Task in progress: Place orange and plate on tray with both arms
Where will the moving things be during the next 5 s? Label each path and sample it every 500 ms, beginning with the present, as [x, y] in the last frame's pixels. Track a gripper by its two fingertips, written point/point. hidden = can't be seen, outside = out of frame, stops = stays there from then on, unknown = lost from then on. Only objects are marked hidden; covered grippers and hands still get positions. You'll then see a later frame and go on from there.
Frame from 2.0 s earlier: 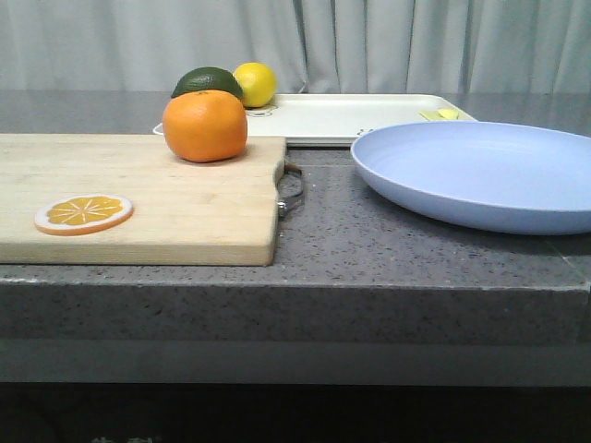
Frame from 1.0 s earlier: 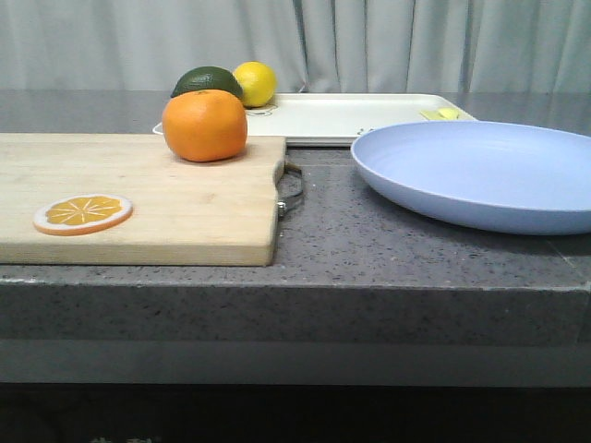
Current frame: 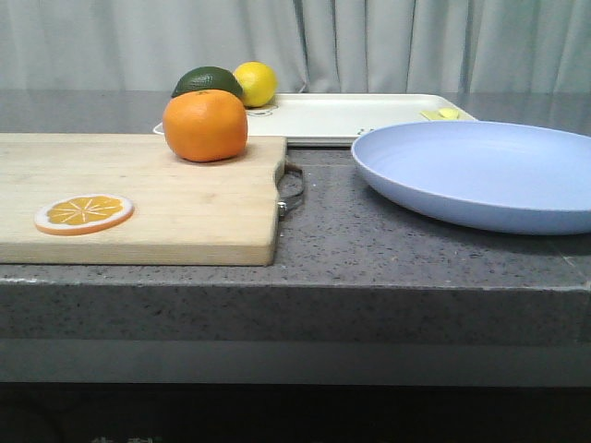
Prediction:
whole orange: [205, 126] [205, 126] [205, 126] [206, 122] [207, 117] [207, 111] [292, 114] [430, 123] [480, 149] stops
robot's left gripper: outside outside outside [153, 42]/[219, 53] [198, 99]/[255, 117] [197, 121]/[244, 138] [275, 68]/[326, 82] [427, 97]/[489, 116] [457, 130]/[537, 151] outside outside

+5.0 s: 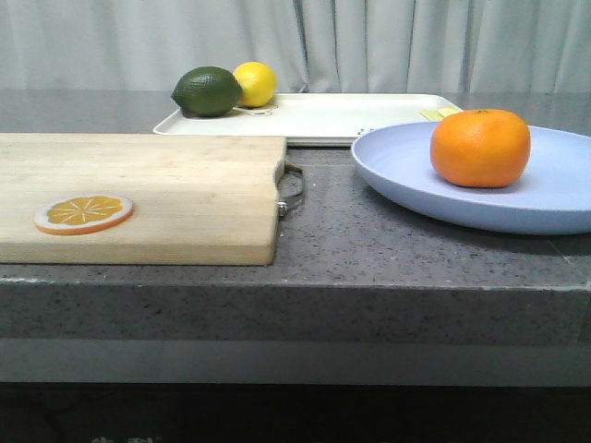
whole orange: [480, 149] [480, 149] [480, 149] [480, 149] [480, 149] [467, 139] [435, 82] [367, 45] [338, 58] [337, 74] [336, 93]
light blue plate: [491, 176] [491, 176] [491, 176] [491, 176] [491, 176] [480, 166] [454, 111] [382, 70] [349, 77] [347, 91] [347, 109]
robot's right gripper: outside outside outside outside outside outside outside [487, 56]/[492, 61] [441, 87]/[445, 90] [438, 94]/[442, 98] [433, 102]/[445, 113]

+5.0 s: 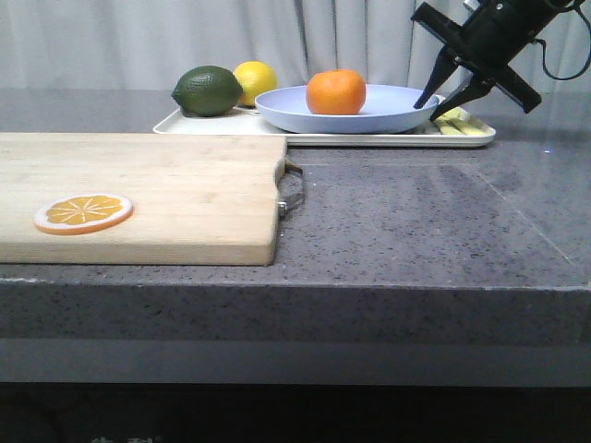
robot's right gripper: [433, 102]/[445, 112] [442, 75]/[466, 91] outside outside outside outside outside stops

